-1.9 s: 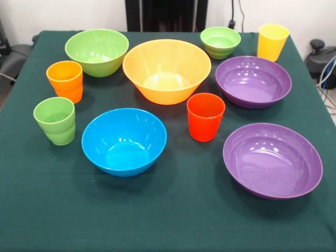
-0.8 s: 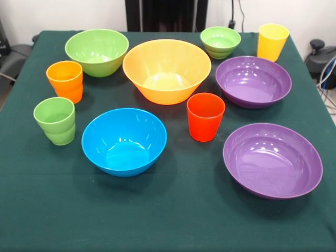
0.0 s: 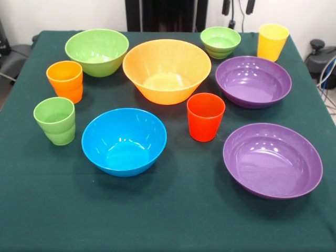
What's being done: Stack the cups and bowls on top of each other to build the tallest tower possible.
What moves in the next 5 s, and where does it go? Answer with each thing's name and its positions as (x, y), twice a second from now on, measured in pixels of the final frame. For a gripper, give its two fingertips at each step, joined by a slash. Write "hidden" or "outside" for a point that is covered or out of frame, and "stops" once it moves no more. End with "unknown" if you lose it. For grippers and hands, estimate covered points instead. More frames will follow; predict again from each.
robot gripper: (225, 14)/(249, 13) (222, 19)/(246, 19) (216, 31)/(239, 32) (212, 42)/(235, 43) (212, 45)/(233, 47) (212, 47)/(233, 49) (206, 50)/(228, 51) (207, 48)/(229, 50) (211, 46)/(233, 48) (213, 51)/(235, 53) (211, 53)/(233, 55)

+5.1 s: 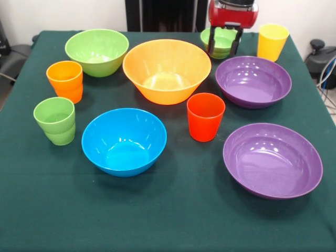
small green bowl: (220, 42) (220, 42) (220, 42) (220, 42) (220, 42) (220, 42) (220, 39) (220, 39) (220, 39) (218, 39) (211, 40)
robot gripper: (210, 52)/(233, 55) (212, 38)/(234, 40) (218, 27)/(240, 28) (223, 25)/(244, 27) (220, 34)/(241, 36) (212, 40)/(232, 42) (209, 40)/(227, 43) (210, 41)/(228, 43) (210, 41)/(228, 43) (206, 40)/(225, 43) (200, 41)/(220, 43)

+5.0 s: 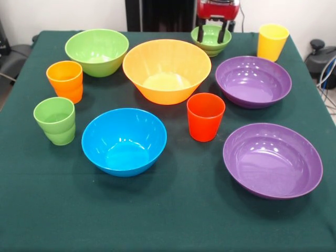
small green bowl: (211, 40) (211, 40) (211, 40) (211, 40) (211, 40) (211, 40) (211, 40) (210, 40) (205, 38) (202, 36) (201, 35)
robot gripper: (200, 41)/(220, 43) (195, 40)/(216, 41) (197, 40)/(218, 40) (194, 39)/(216, 39) (175, 37)/(196, 38) (167, 34)/(188, 34) (174, 32)/(193, 32) (178, 30)/(196, 30) (178, 30)/(195, 30) (175, 34)/(192, 34) (174, 36)/(191, 36)

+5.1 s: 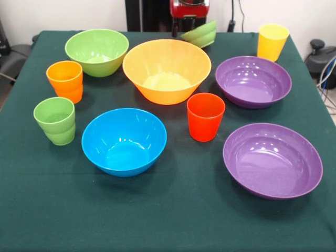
small green bowl: (201, 35) (209, 40) stops
robot gripper: (174, 36)/(191, 36) (183, 37)/(204, 36) (196, 35)/(217, 33) (200, 37)/(221, 35) (196, 36)/(216, 34) (193, 36)/(214, 35) (184, 35)/(205, 34) (172, 34)/(193, 33) (170, 33)/(190, 33) (173, 34)/(193, 33) (175, 34)/(194, 32)

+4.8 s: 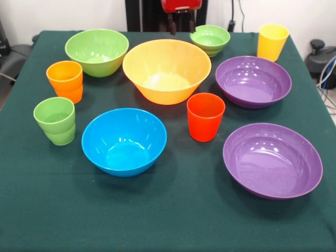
small green bowl: (210, 40) (209, 40) (206, 39) (203, 37) (202, 33) (202, 33) (203, 32) (205, 31) (207, 33) (211, 38) (216, 43)
robot gripper: (173, 34)/(193, 33) (178, 35)/(196, 32) (181, 35)/(200, 32) (184, 37)/(202, 33) (183, 40)/(200, 36) (182, 40)/(196, 36) (185, 41)/(193, 38) (187, 41)/(193, 39) (188, 41)/(194, 40) (192, 42)/(197, 41) (197, 45)/(202, 43)

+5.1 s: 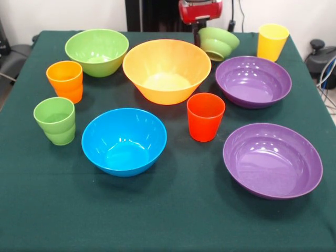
small green bowl: (217, 44) (218, 48) (221, 47) (221, 44) (224, 43) (224, 45) (216, 46) (202, 48) (199, 53) (206, 56) (222, 51)
large yellow-orange bowl: (167, 71) (165, 73) (162, 77) (162, 77) (162, 77) (162, 77) (159, 78) (149, 81) (142, 84) stops
robot gripper: (198, 46)/(203, 44) (197, 49)/(202, 47) (198, 51)/(204, 50) (198, 50)/(203, 48) (201, 49)/(206, 48) (200, 51)/(206, 50) (193, 49)/(199, 48) (180, 49)/(186, 48) (177, 53)/(182, 53) (183, 55)/(188, 54) (198, 49)/(204, 48)

